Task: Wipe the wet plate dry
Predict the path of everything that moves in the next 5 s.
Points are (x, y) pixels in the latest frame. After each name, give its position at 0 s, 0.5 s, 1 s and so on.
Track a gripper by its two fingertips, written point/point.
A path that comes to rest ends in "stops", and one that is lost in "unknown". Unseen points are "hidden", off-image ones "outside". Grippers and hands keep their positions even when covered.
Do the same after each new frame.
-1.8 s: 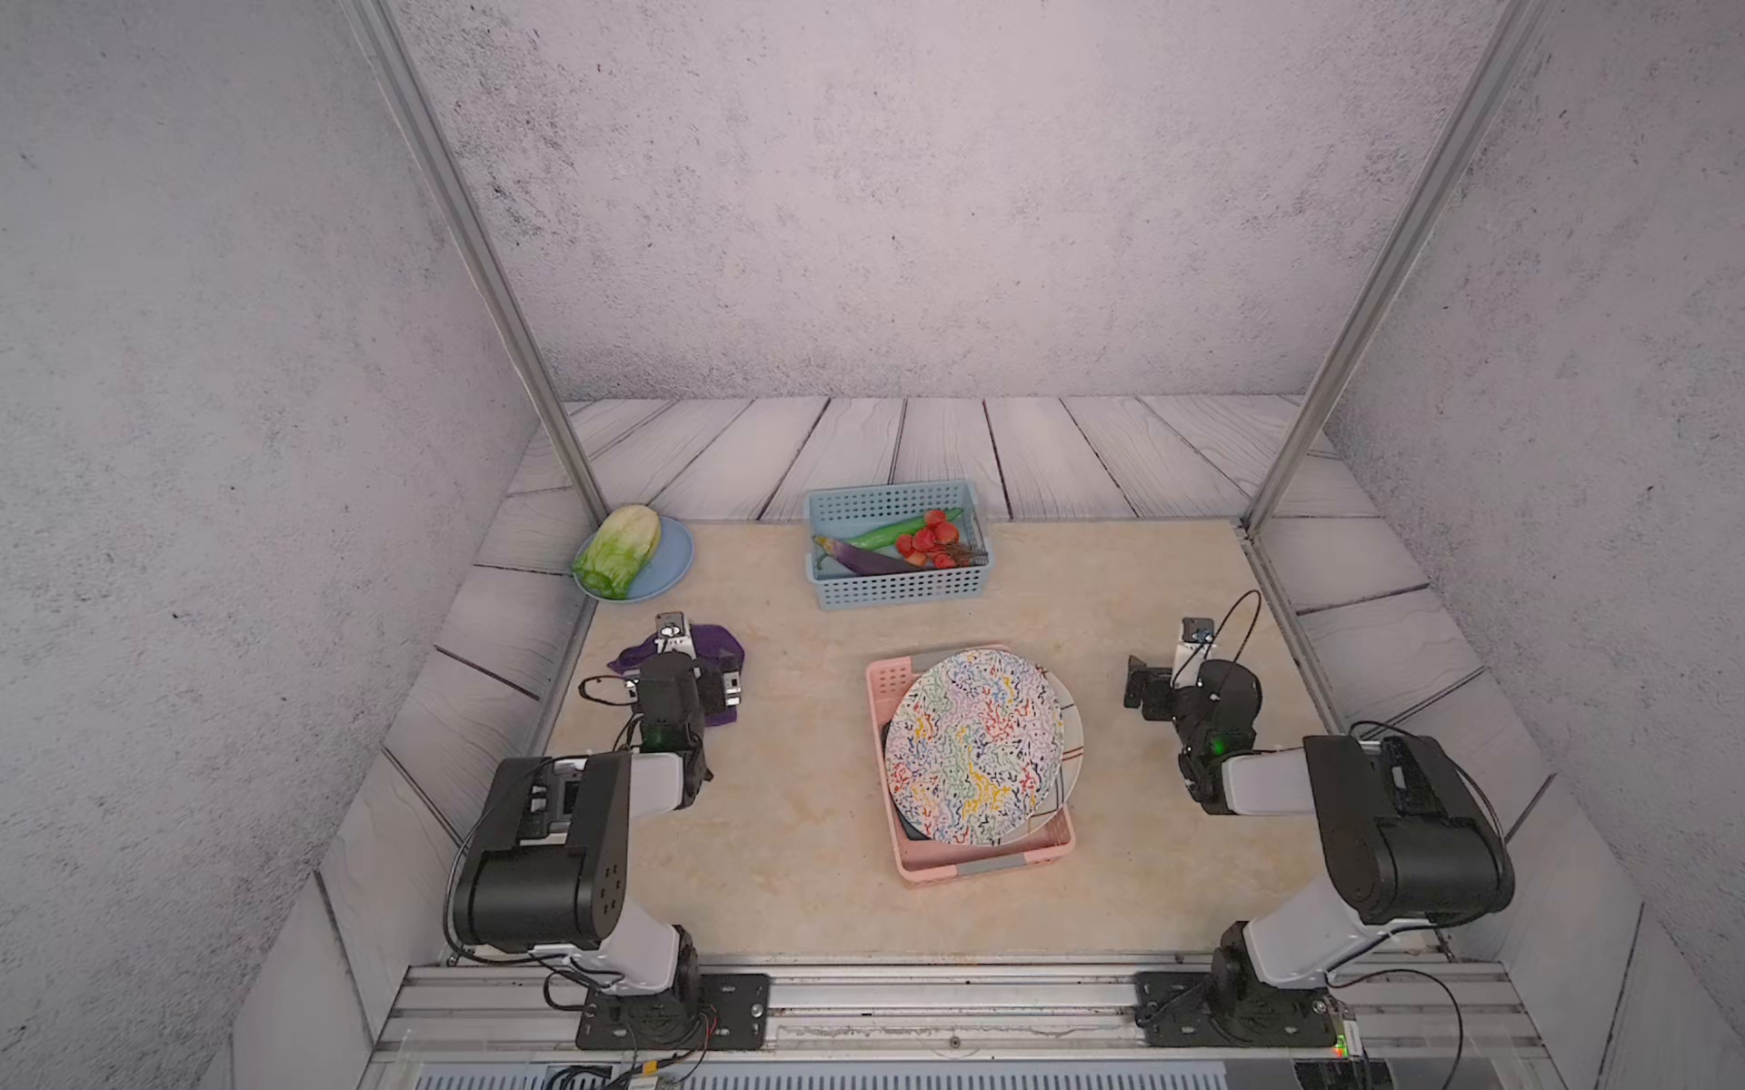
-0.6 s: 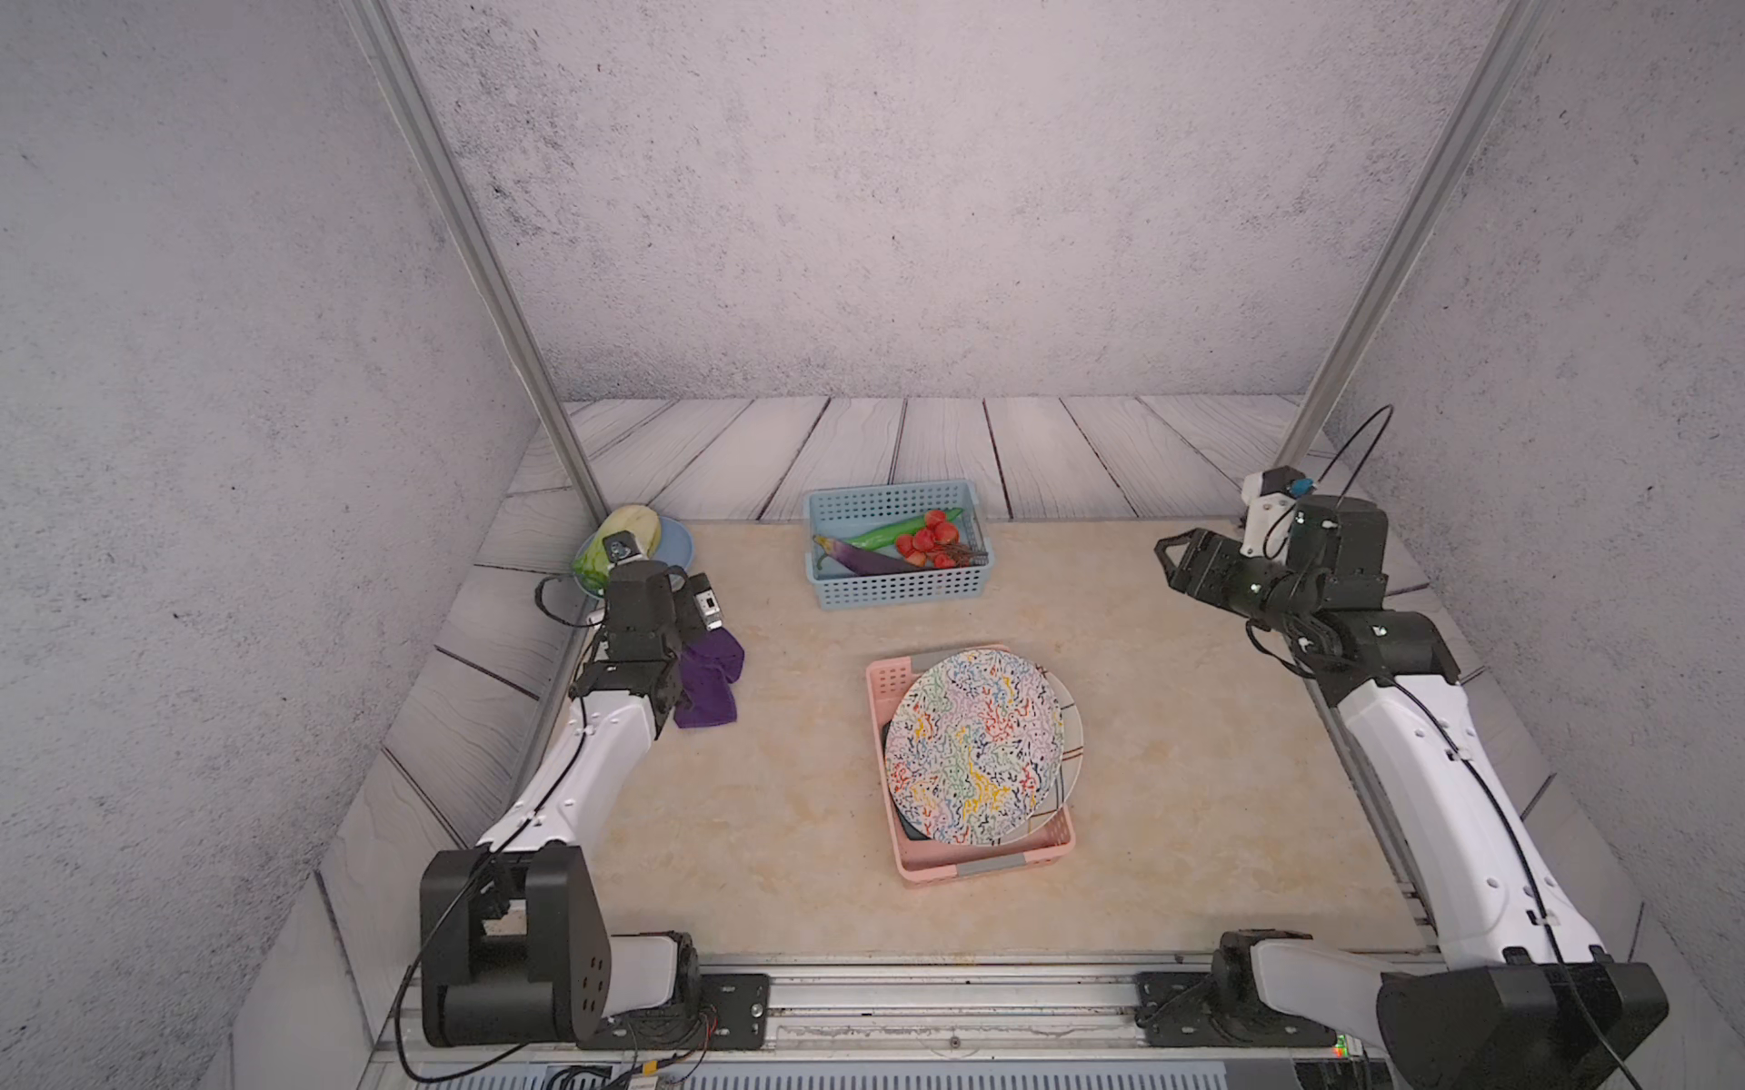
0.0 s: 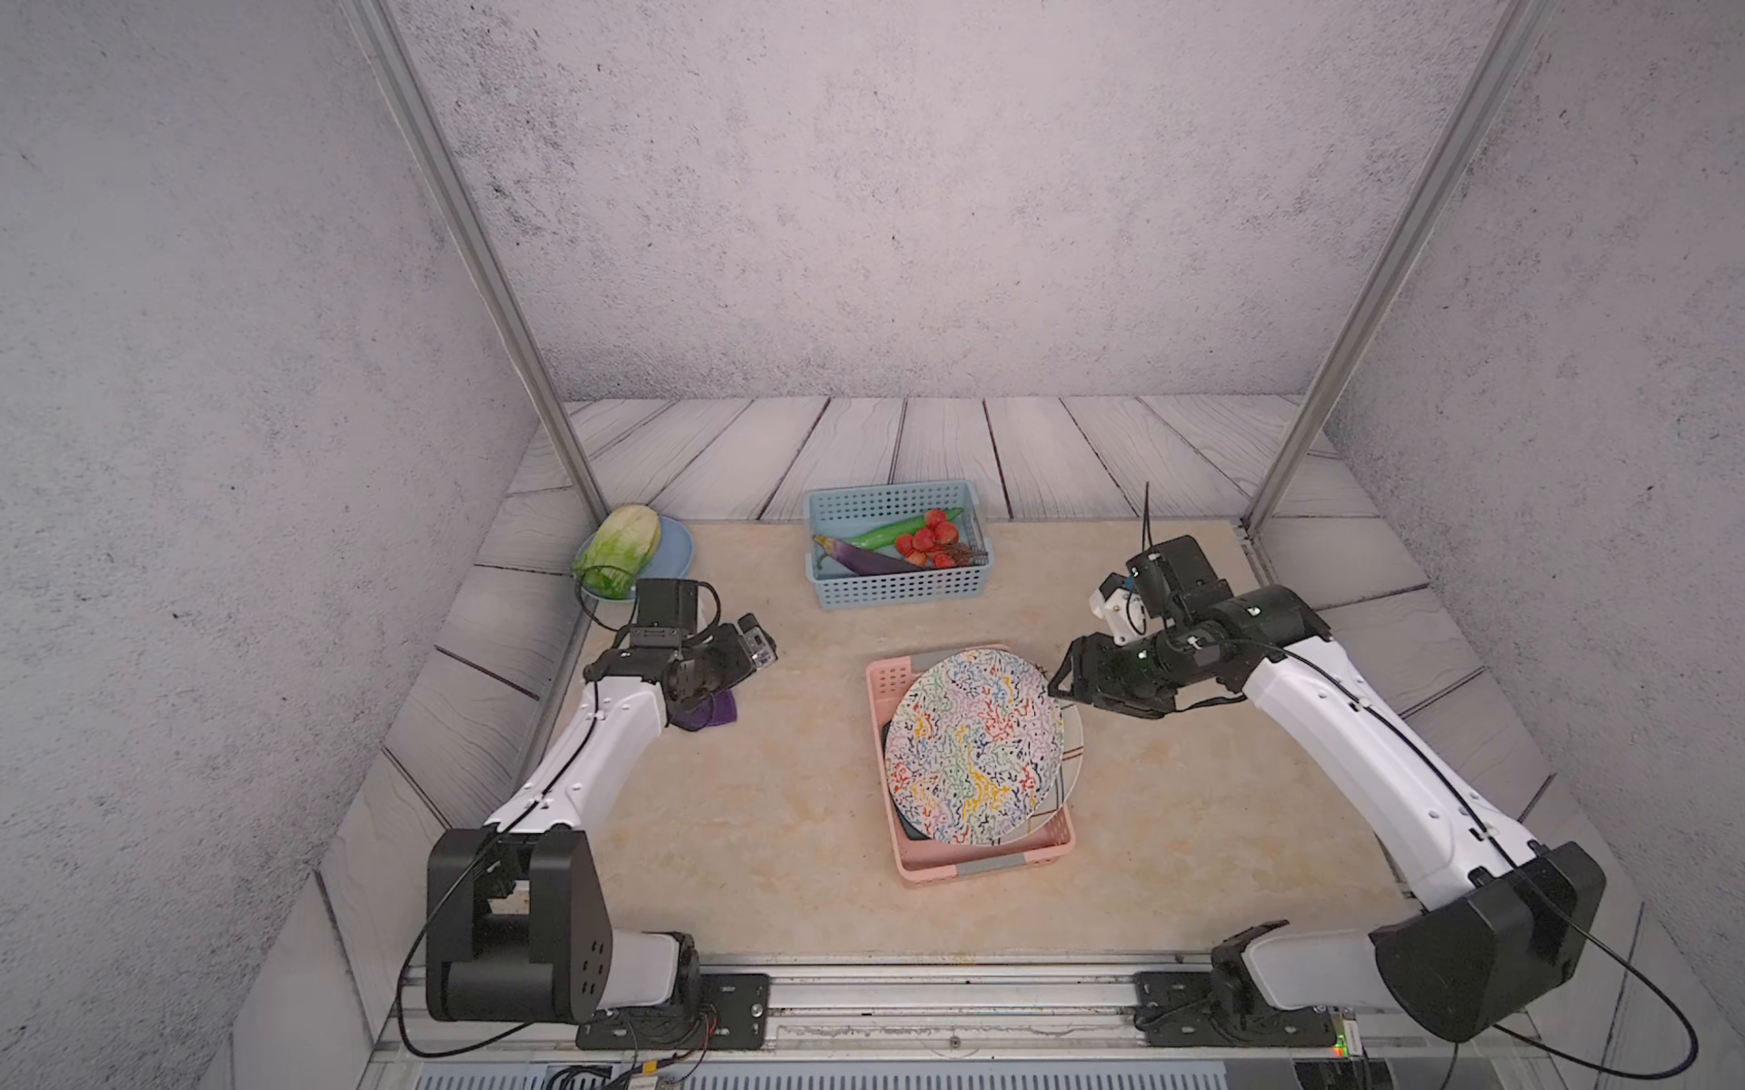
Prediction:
multicolored squiggle plate: (973, 747) (973, 747) (987, 718) (1001, 689) (1033, 670) (1025, 657) (1013, 635) (1001, 613) (1020, 594) (1009, 619) (997, 644)
purple cloth: (684, 670) (684, 670) (684, 670) (684, 670) (690, 673) (717, 659) (841, 670) (965, 681) (973, 630) (1008, 605) (1043, 580)
left gripper: (766, 646)/(733, 676) (829, 711)/(807, 730) (785, 683)/(754, 703) (742, 654)/(701, 676) (725, 649)/(687, 670) (731, 627)/(723, 632) (863, 650)/(859, 658) (995, 673)/(995, 684) (1003, 621)/(1003, 632) (1038, 613)/(1038, 624) (1073, 604)/(1073, 615)
right gripper: (1052, 679)/(1055, 695) (1033, 703)/(1044, 719) (1033, 692)/(1043, 706) (1033, 681)/(1042, 692) (1063, 665)/(1069, 676) (1058, 654)/(1063, 665) (1044, 638)/(1050, 649) (1031, 621)/(1036, 632) (1050, 608)/(1055, 619) (1047, 624)/(1053, 635) (1045, 640)/(1050, 651)

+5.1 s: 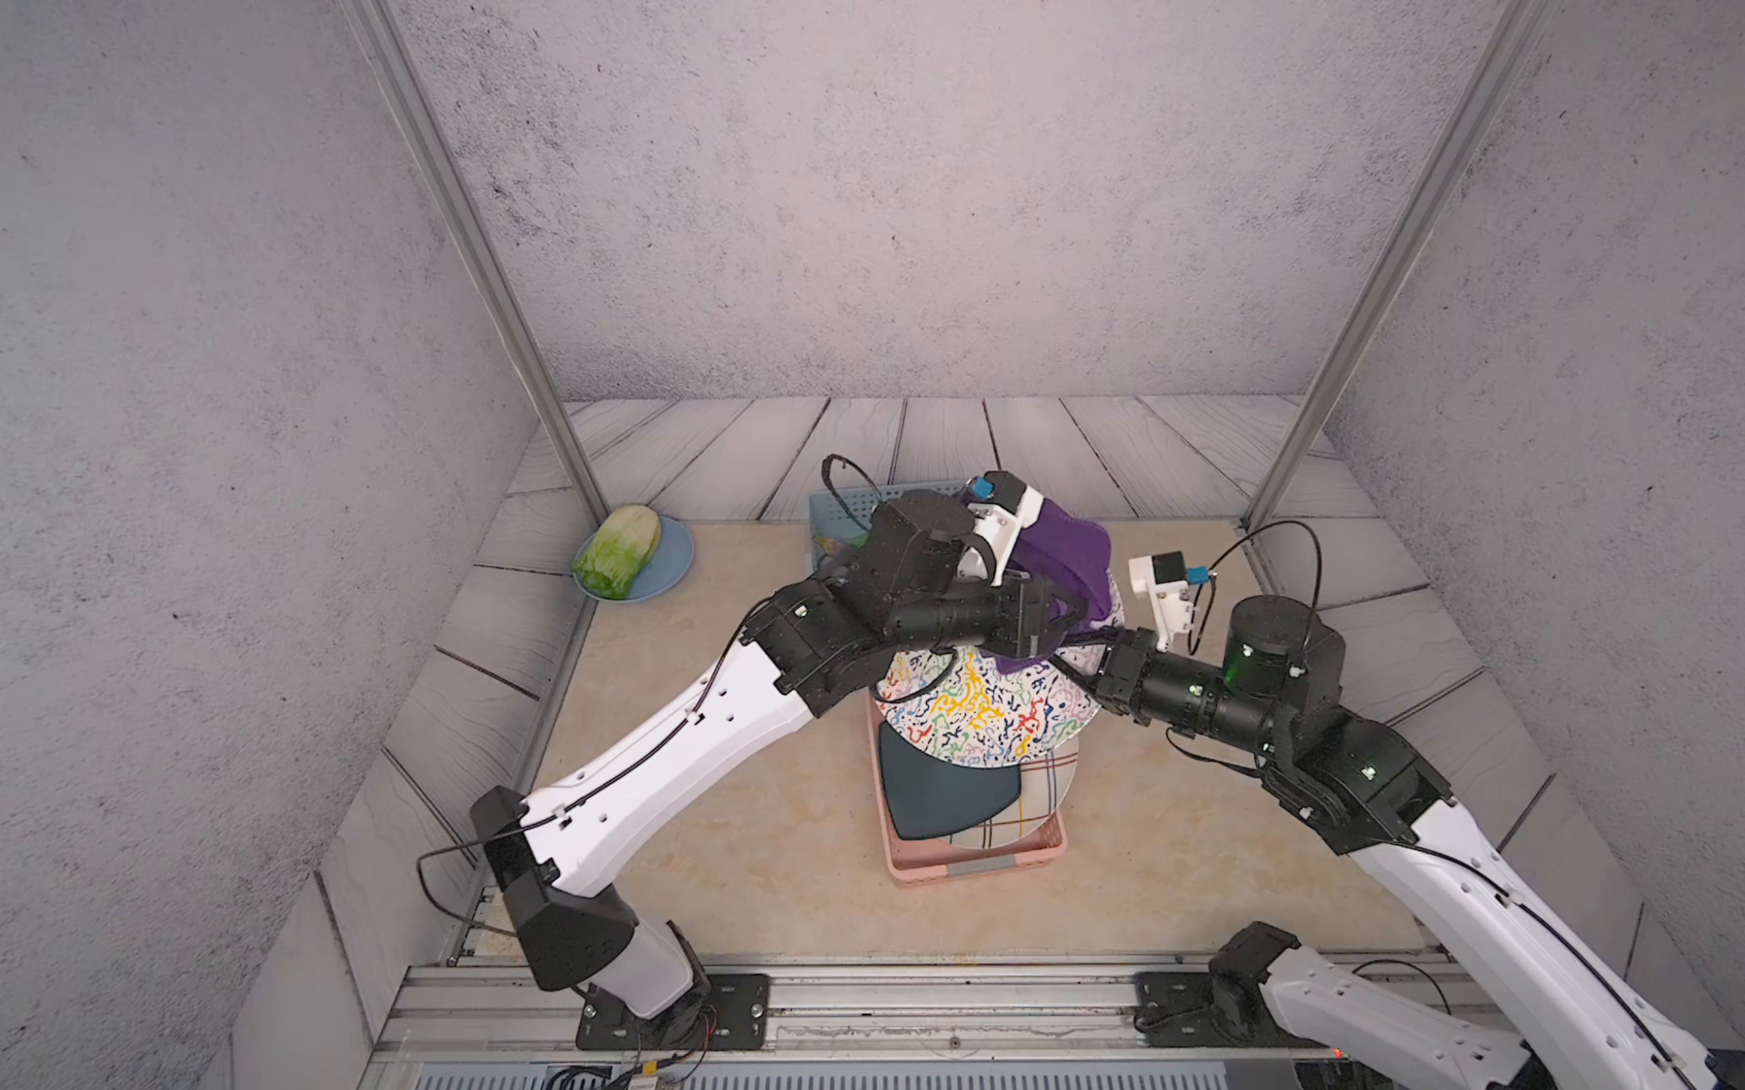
multicolored squiggle plate: (995, 649) (1000, 611) (1012, 553) (1040, 427) (1010, 347) (1013, 301) (1049, 265) (1067, 258) (994, 418) (954, 523) (935, 557)
purple cloth: (1050, 575) (965, 560) (887, 523) (852, 411) (874, 346) (865, 327) (910, 397) (945, 458) (934, 499) (925, 528) (938, 519)
left gripper: (1080, 602)/(1080, 613) (995, 563)/(995, 574) (906, 498)/(906, 508) (828, 342)/(832, 353) (848, 253)/(857, 264) (829, 234)/(836, 245) (882, 302)/(888, 313) (930, 368)/(935, 379) (975, 454)/(976, 465) (989, 509)/(989, 520) (1003, 502)/(1003, 513)
right gripper: (1044, 643)/(1050, 654) (1050, 617)/(1056, 628) (1066, 576)/(1072, 588) (1104, 479)/(1110, 493) (1077, 413)/(1086, 428) (1072, 377)/(1083, 391) (1100, 343)/(1111, 357) (1113, 332)/(1123, 345) (1035, 451)/(1042, 463) (998, 536)/(1004, 547) (984, 566)/(989, 577)

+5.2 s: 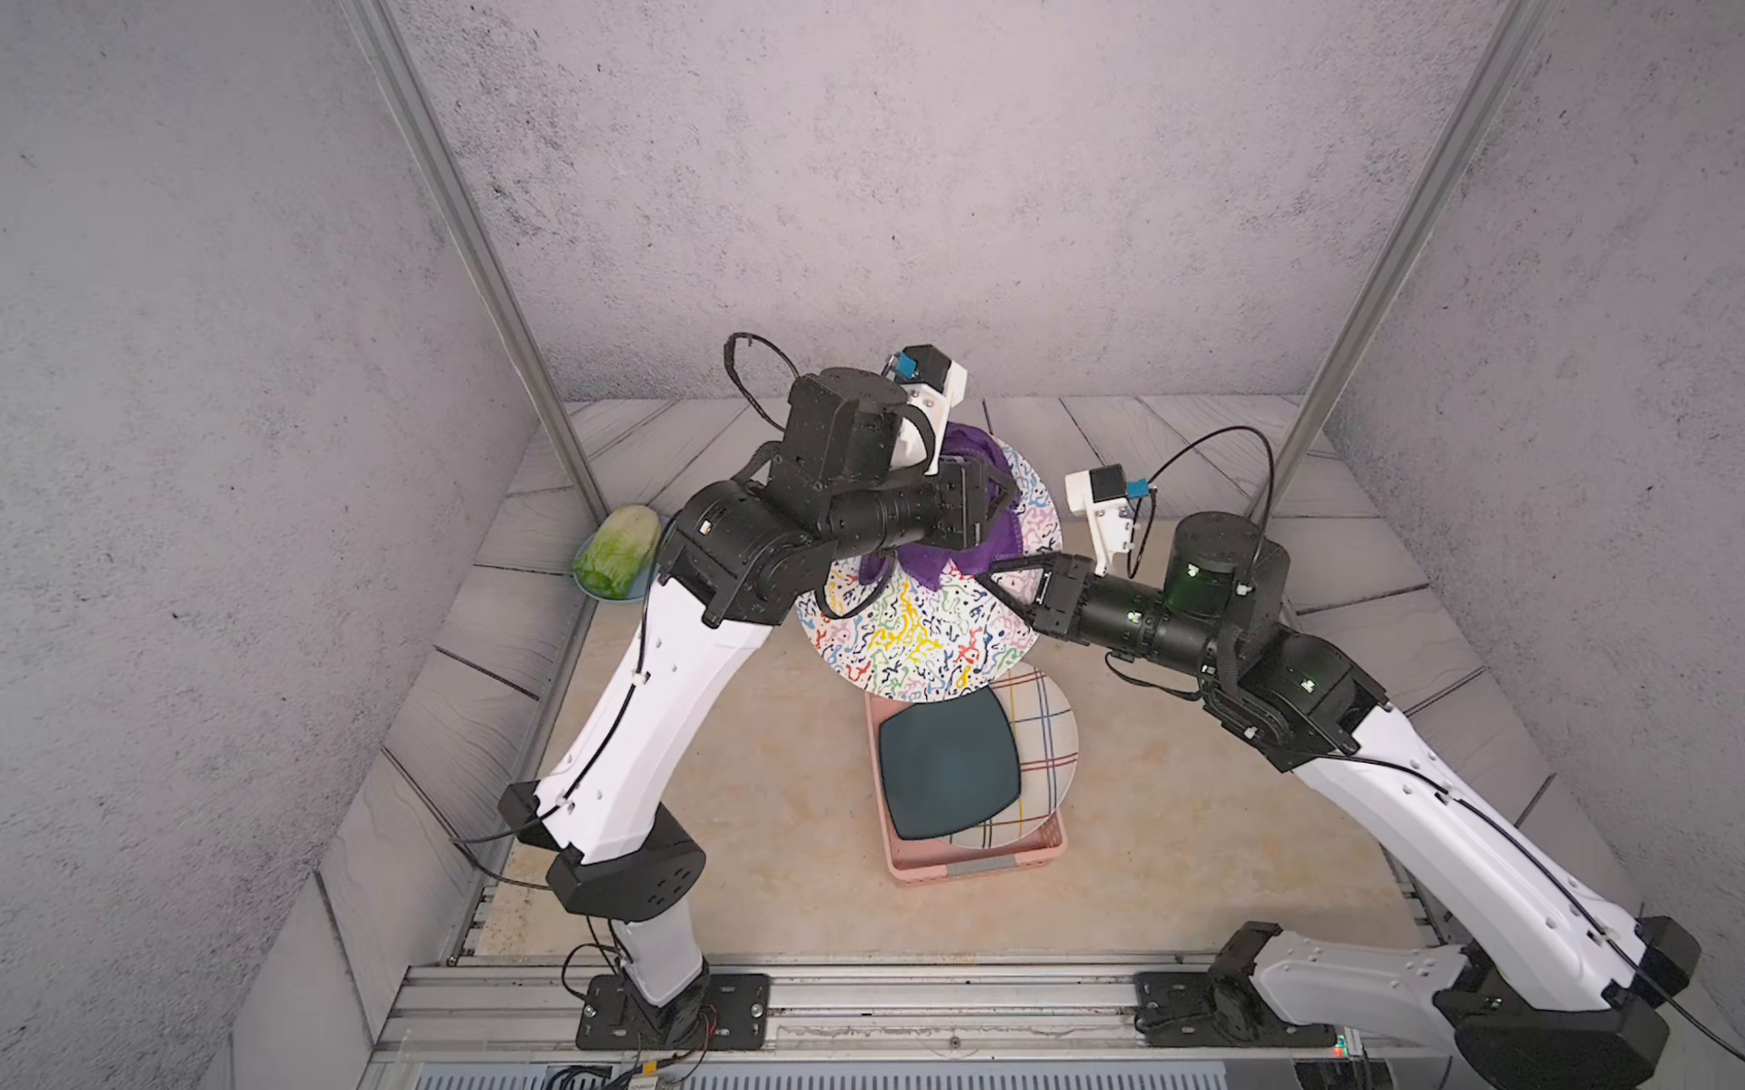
multicolored squiggle plate: (927, 561) (977, 530) (1028, 490) (1030, 410) (1018, 319) (1038, 254) (1105, 228) (1058, 357) (958, 546) (987, 564) (1136, 586)
purple cloth: (949, 507) (937, 586) (826, 537) (843, 465) (899, 396) (931, 398) (928, 509) (930, 558) (926, 566) (895, 570) (924, 583)
left gripper: (1014, 488)/(1014, 499) (994, 565)/(994, 576) (850, 482)/(850, 493) (851, 399)/(853, 410) (895, 325)/(901, 336) (934, 308)/(942, 319) (966, 376)/(972, 387) (1013, 430)/(1016, 441) (1041, 467)/(1041, 477) (968, 471)/(968, 482) (945, 502)/(945, 514)
right gripper: (976, 570)/(982, 580) (1010, 545)/(1016, 555) (1069, 522)/(1075, 533) (1076, 466)/(1083, 478) (1068, 401)/(1078, 414) (1086, 349)/(1097, 363) (1142, 316)/(1153, 329) (1103, 413)/(1111, 426) (1015, 563)/(1020, 574) (1029, 574)/(1034, 585) (1160, 603)/(1165, 614)

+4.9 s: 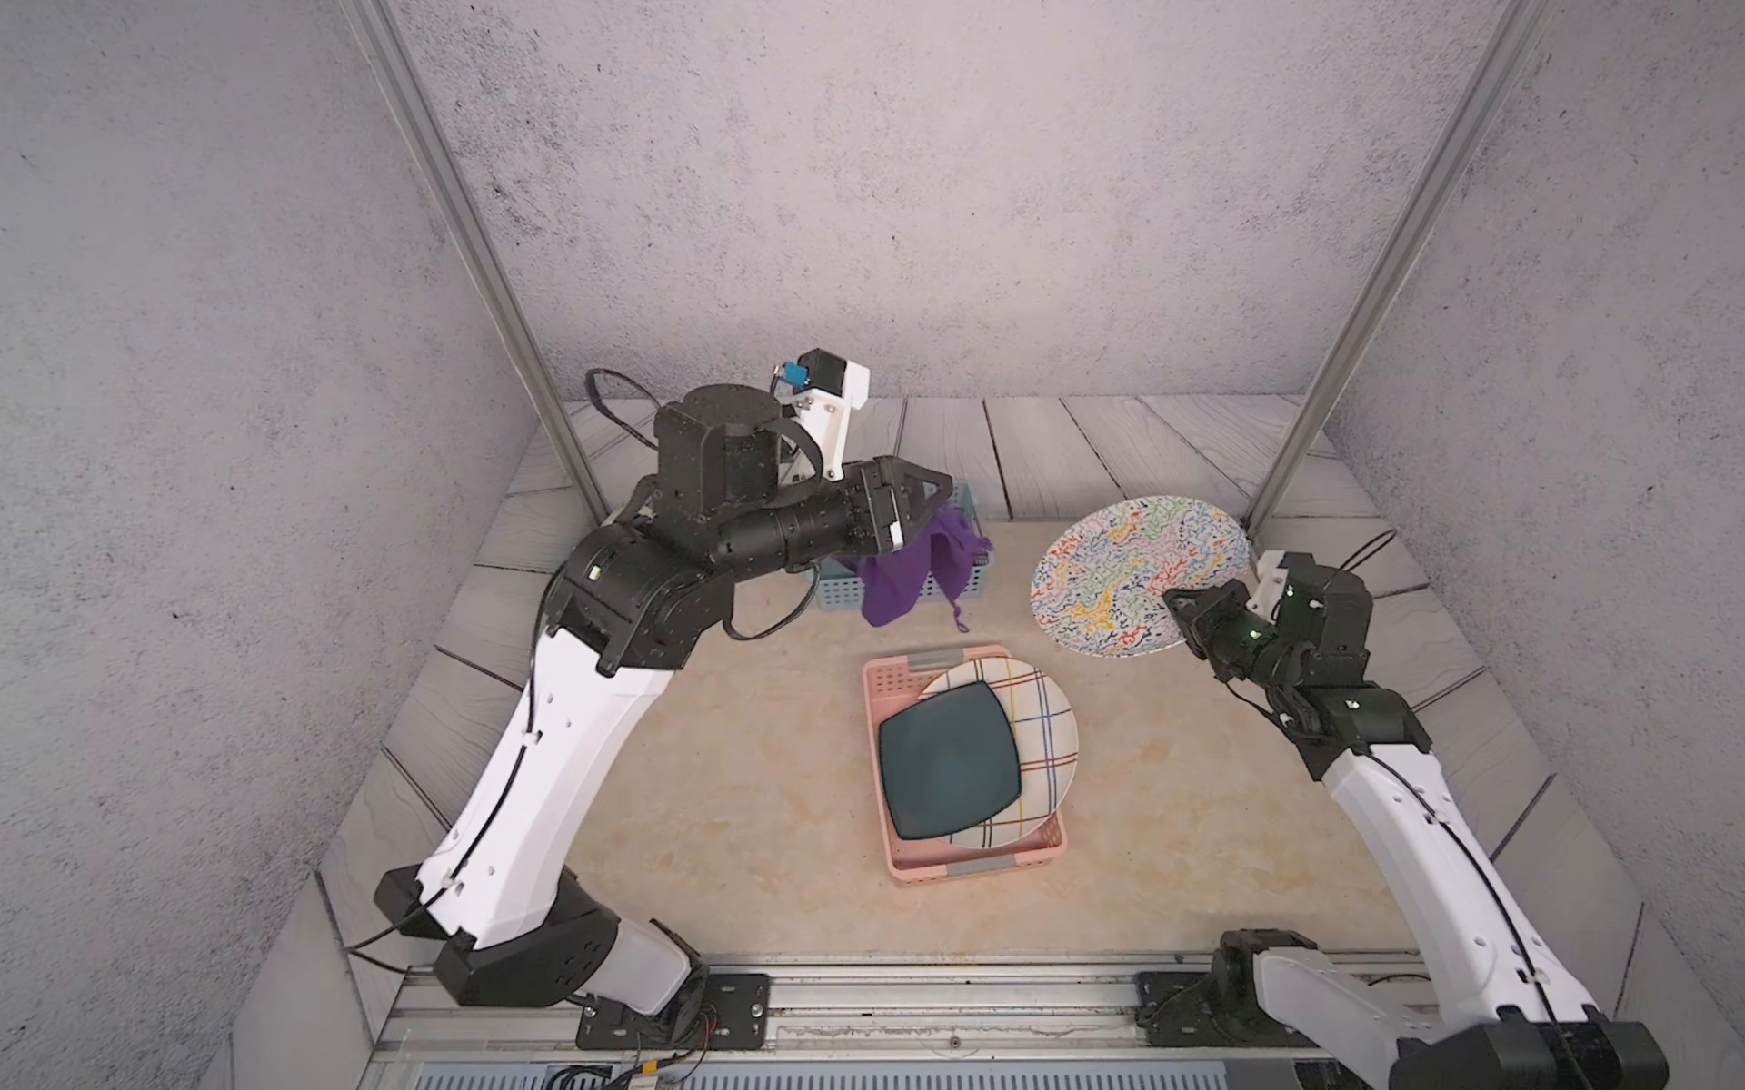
multicolored squiggle plate: (1140, 575) (1121, 632) (1096, 668) stops
purple cloth: (922, 561) (935, 673) (933, 673) (933, 676) (933, 676) (933, 676) (930, 676) (922, 679) (919, 657) (971, 575) (965, 557)
left gripper: (949, 482)/(949, 493) (930, 580)/(930, 599) (963, 602)/(924, 613) (979, 643)/(938, 646) (960, 640)/(913, 640) (938, 545)/(924, 567) (892, 595)/(890, 630) (872, 627)/(878, 670) (818, 589)/(859, 624) (941, 556)/(946, 589) (972, 546)/(979, 579)
right gripper: (1164, 594)/(1170, 605) (1142, 640)/(1148, 651) (1142, 670)/(1153, 687) (1161, 676)/(1172, 700) (1156, 684)/(1170, 708) (1131, 668)/(1151, 695) (1009, 643)/(1026, 668) (952, 635)/(960, 646) (943, 599)/(949, 608) (973, 496)/(976, 507) (975, 473)/(978, 483)

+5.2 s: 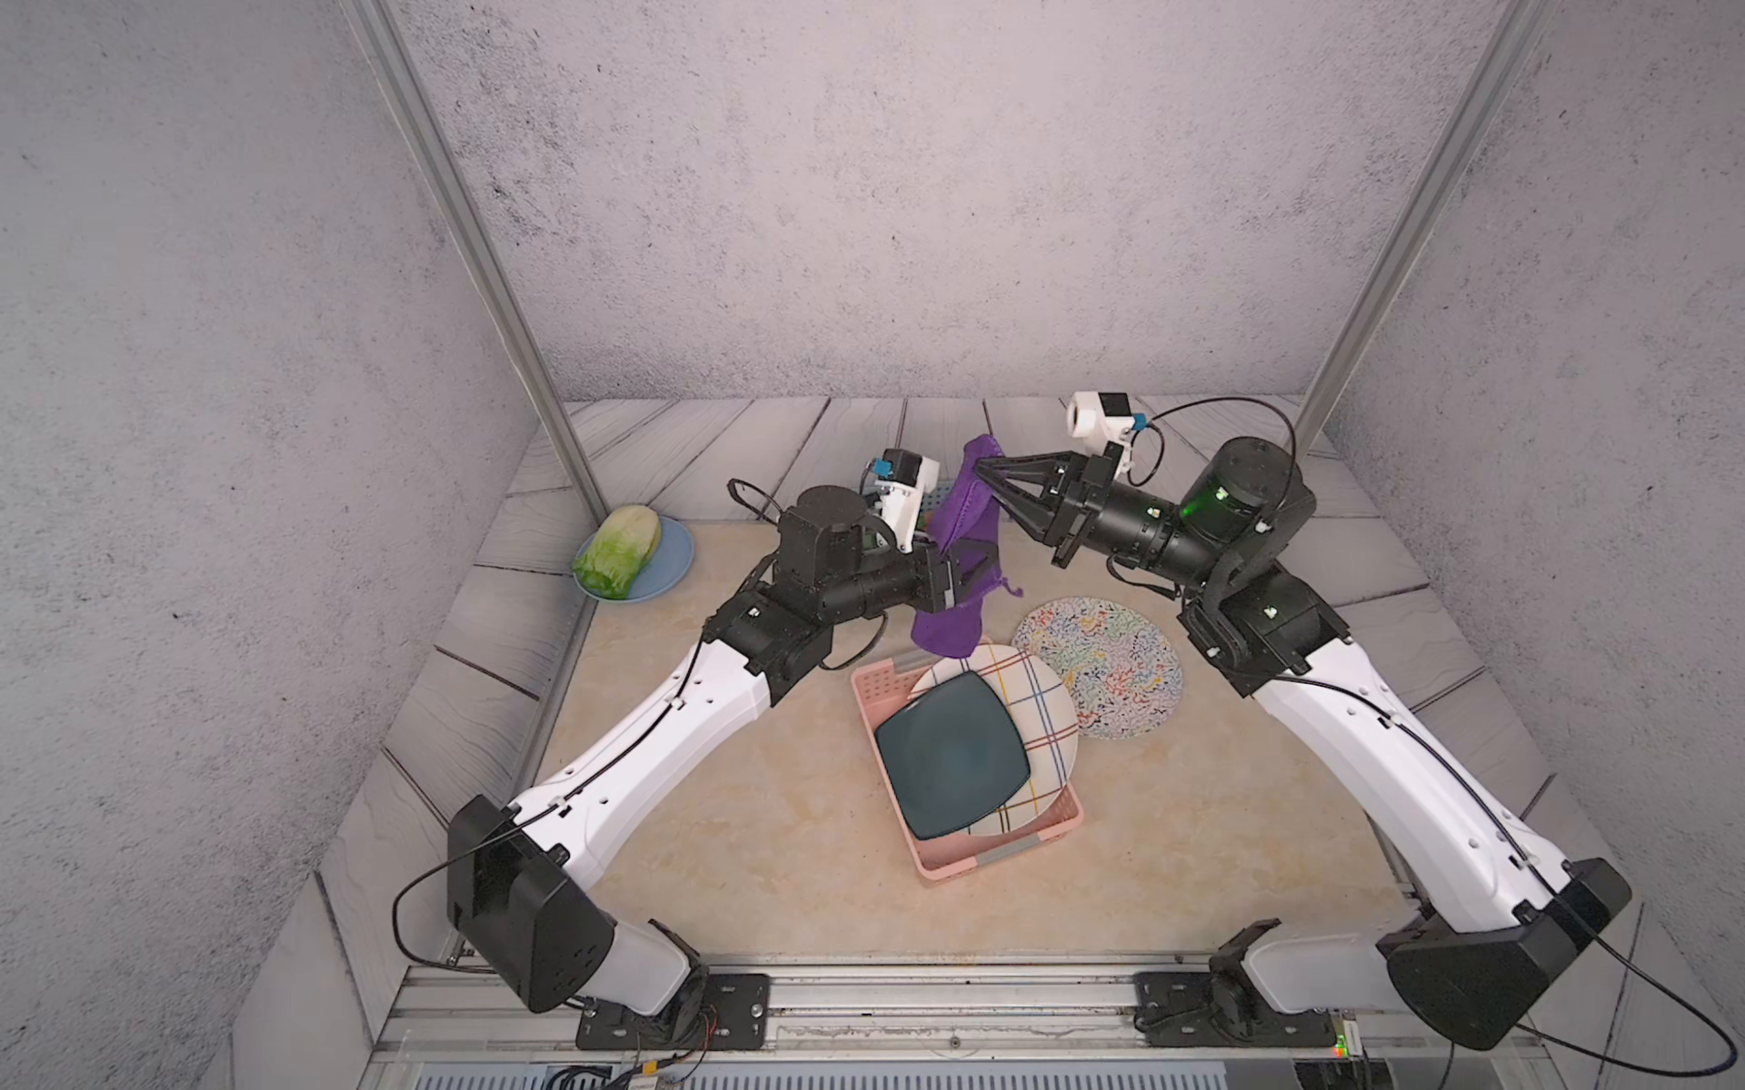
purple cloth: (963, 550) (894, 535) (820, 650) (802, 731) (821, 725) (872, 693) (928, 652) (928, 616) (917, 563) (906, 509) (907, 479)
dark teal square plate: (952, 755) (952, 755) (952, 755) (950, 752) (953, 725) (960, 663) (949, 617) (936, 603) (965, 531) (994, 458) (1022, 393)
left gripper: (984, 542)/(992, 575) (897, 527)/(900, 538) (820, 623)/(822, 634) (808, 699)/(810, 710) (829, 695)/(832, 706) (877, 675)/(879, 686) (933, 637)/(933, 648) (944, 586)/(944, 597) (924, 531)/(926, 542) (904, 477)/(908, 488) (892, 439)/(897, 450)
right gripper: (976, 463)/(979, 474) (1060, 559)/(1075, 597) (1056, 675)/(1067, 699) (987, 734)/(997, 747) (968, 728)/(979, 739) (977, 676)/(984, 687) (972, 640)/(978, 651) (972, 633)/(978, 645) (997, 568)/(1002, 580) (1021, 503)/(1027, 516) (1045, 443)/(1051, 457)

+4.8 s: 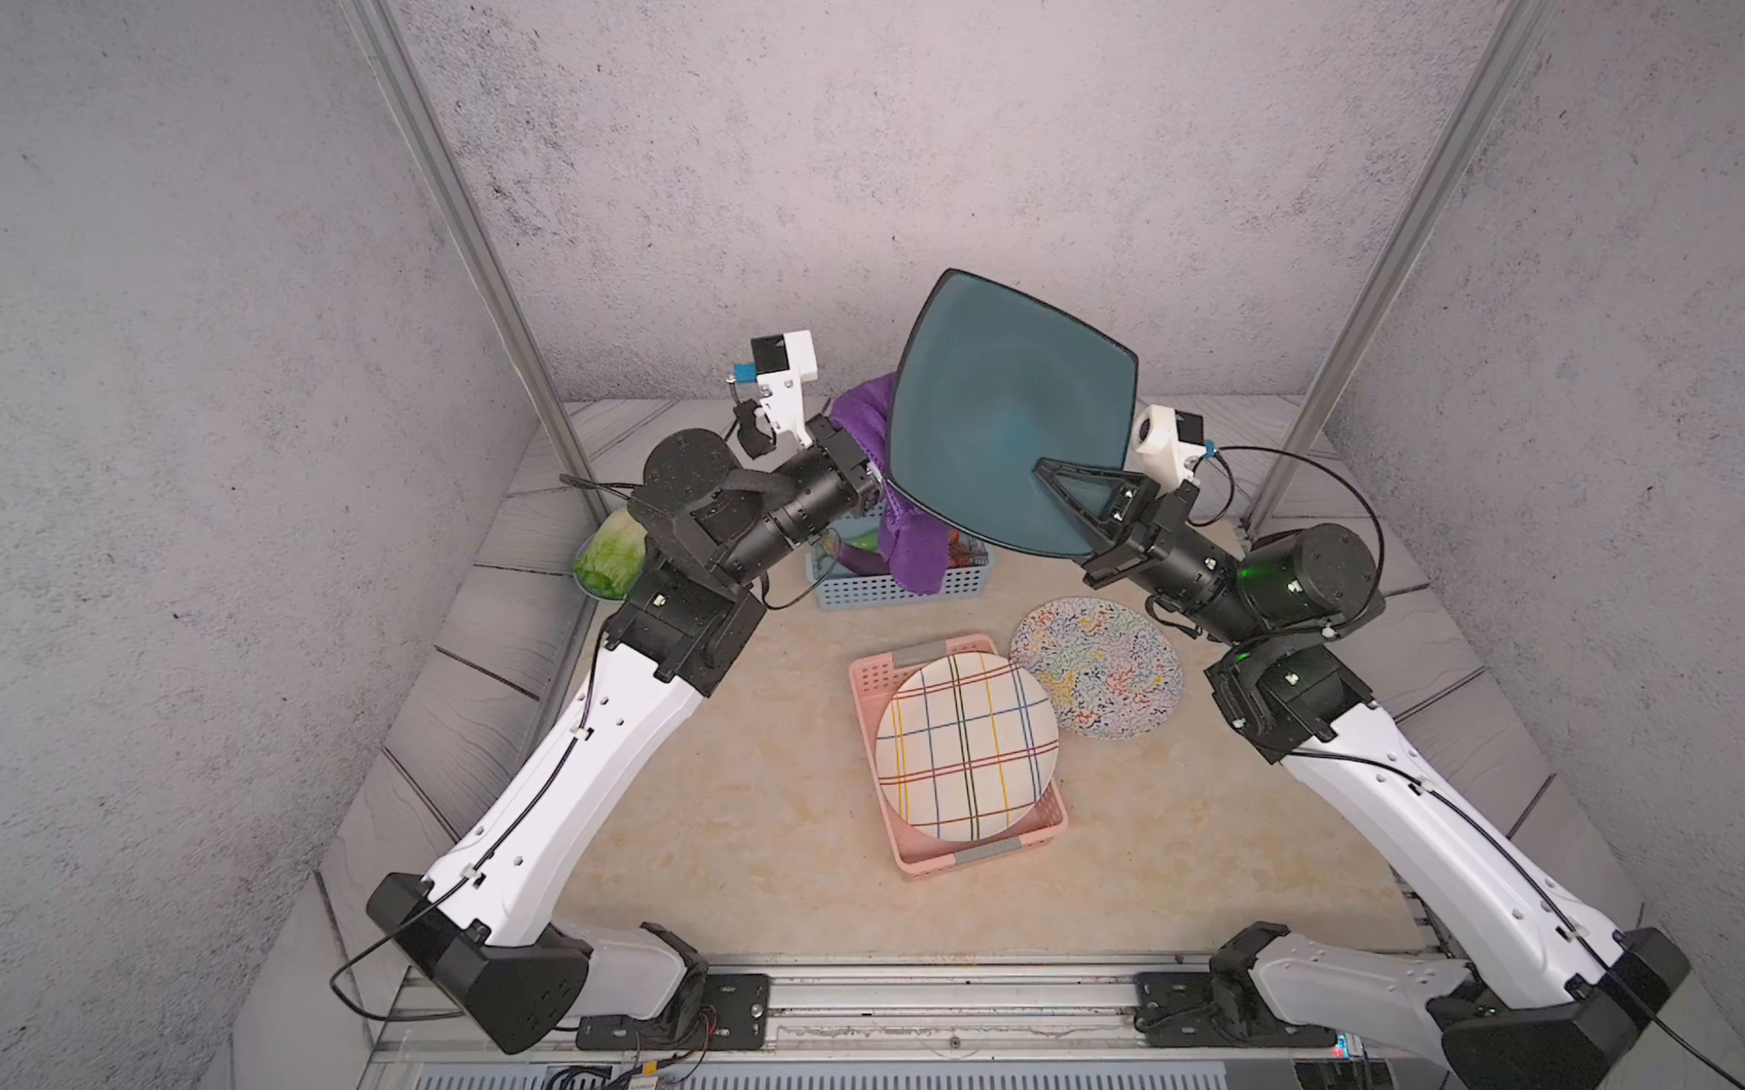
purple cloth: (900, 477) (953, 492) (992, 489) (949, 479) (937, 532) (964, 558) (978, 549) (968, 529) (958, 509) (955, 540) (895, 590)
dark teal square plate: (1012, 414) (1041, 351) (1046, 322) (1020, 383) (1006, 475) (1007, 511) (1013, 489) (1014, 454) (1016, 420) (1063, 401) (1145, 441)
left gripper: (892, 444)/(897, 455) (928, 431)/(933, 441) (961, 409)/(966, 420) (940, 421)/(944, 432) (966, 500)/(967, 511) (1004, 530)/(1004, 541) (1008, 514)/(1009, 525) (985, 489)/(987, 500) (961, 465)/(966, 476) (945, 482)/(950, 493) (900, 557)/(906, 568)
right gripper: (1036, 463)/(1042, 477) (1063, 415)/(1068, 429) (1069, 399)/(1075, 415) (1042, 444)/(1047, 459) (1022, 512)/(1028, 524) (1026, 543)/(1031, 554) (1034, 527)/(1040, 538) (1036, 497)/(1042, 509) (1038, 467)/(1043, 480) (1080, 448)/(1085, 461) (1148, 477)/(1153, 490)

